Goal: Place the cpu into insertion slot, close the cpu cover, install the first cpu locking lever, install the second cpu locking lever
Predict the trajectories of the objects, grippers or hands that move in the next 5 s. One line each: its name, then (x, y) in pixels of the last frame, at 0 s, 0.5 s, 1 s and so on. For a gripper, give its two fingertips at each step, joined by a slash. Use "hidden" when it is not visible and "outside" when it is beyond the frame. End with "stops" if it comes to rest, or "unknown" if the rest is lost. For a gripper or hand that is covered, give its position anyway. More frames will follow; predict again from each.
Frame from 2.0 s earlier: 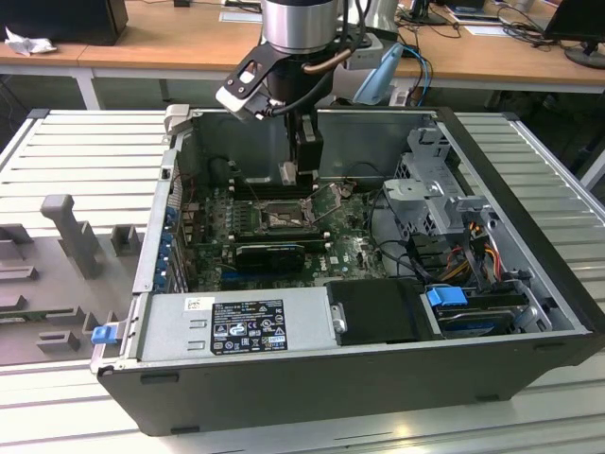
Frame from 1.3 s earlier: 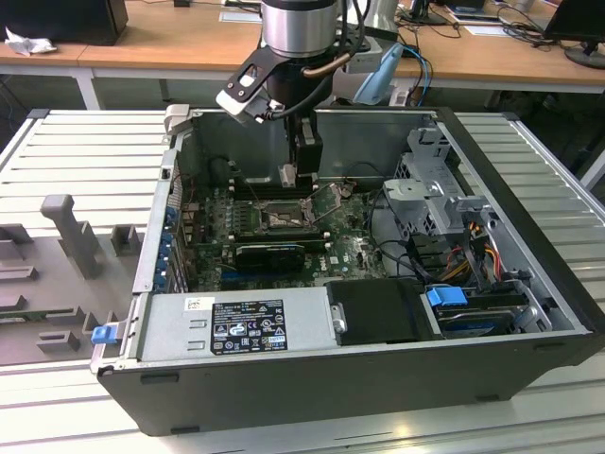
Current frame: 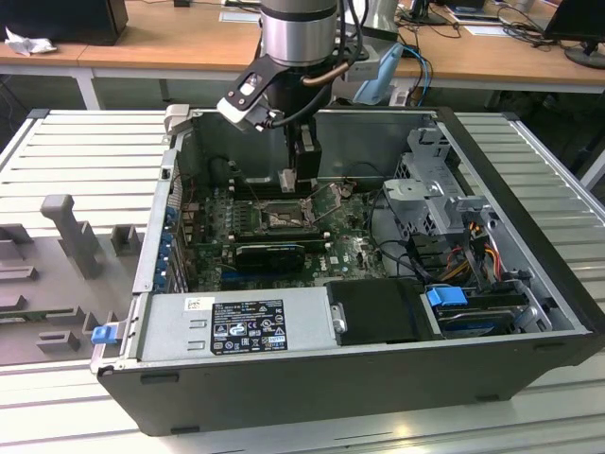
silver CPU chip: (296, 180) (295, 182) (293, 185) (289, 188) (288, 191) (287, 196) (285, 202) (285, 205) (284, 207) stops
gripper: (302, 192)/(297, 172) (301, 194)/(296, 173) (299, 194)/(294, 173) (295, 199)/(291, 179) (294, 204)/(290, 184) (292, 208)/(289, 188) (289, 214)/(286, 195) (288, 216)/(286, 197) (288, 219)/(285, 200) (287, 223)/(285, 204) (287, 225)/(285, 206)

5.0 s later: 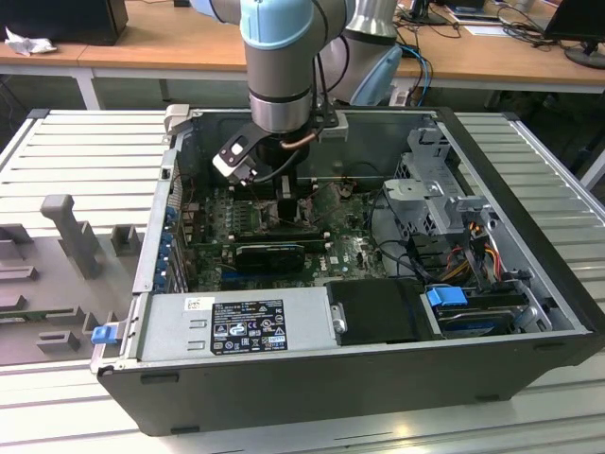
gripper: (287, 225)/(285, 206) (286, 227)/(284, 208) (286, 227)/(285, 208) (286, 227)/(284, 205) (286, 219)/(285, 206) (286, 211)/(286, 211) (286, 209)/(286, 208) (287, 206)/(287, 206) (292, 200)/(292, 200) (294, 184)/(294, 184) (299, 185)/(299, 185)

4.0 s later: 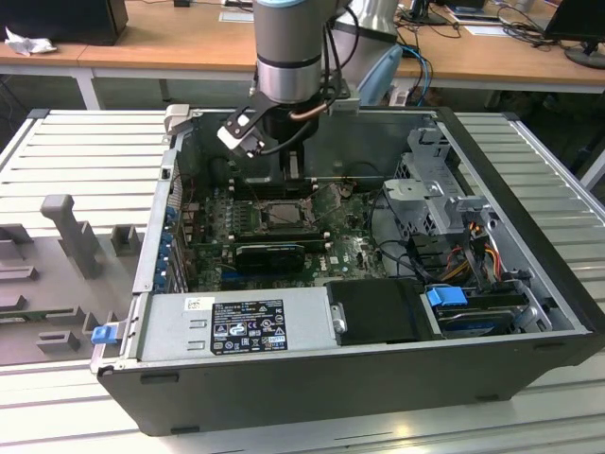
gripper: (292, 200)/(292, 200) (294, 184)/(294, 184) (299, 185)/(299, 185) (315, 187)/(315, 186) (341, 189)/(341, 189) (348, 191)/(348, 191) (352, 193)/(352, 192) (348, 196)/(347, 196) (342, 196)/(342, 195) (340, 196)/(340, 195) (336, 196)/(336, 196)

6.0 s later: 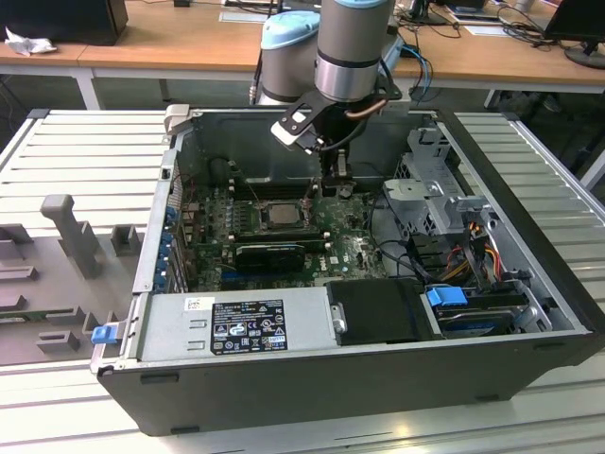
metal CPU cover frame: (311, 198) (295, 208) (285, 214) stops
gripper: (328, 196)/(328, 196) (312, 197)/(312, 196) (303, 200)/(303, 200) (295, 205)/(295, 204) (288, 205)/(288, 205) (285, 205)/(285, 205) (284, 204)/(284, 204) (284, 200)/(284, 200) (285, 197)/(284, 197) stops

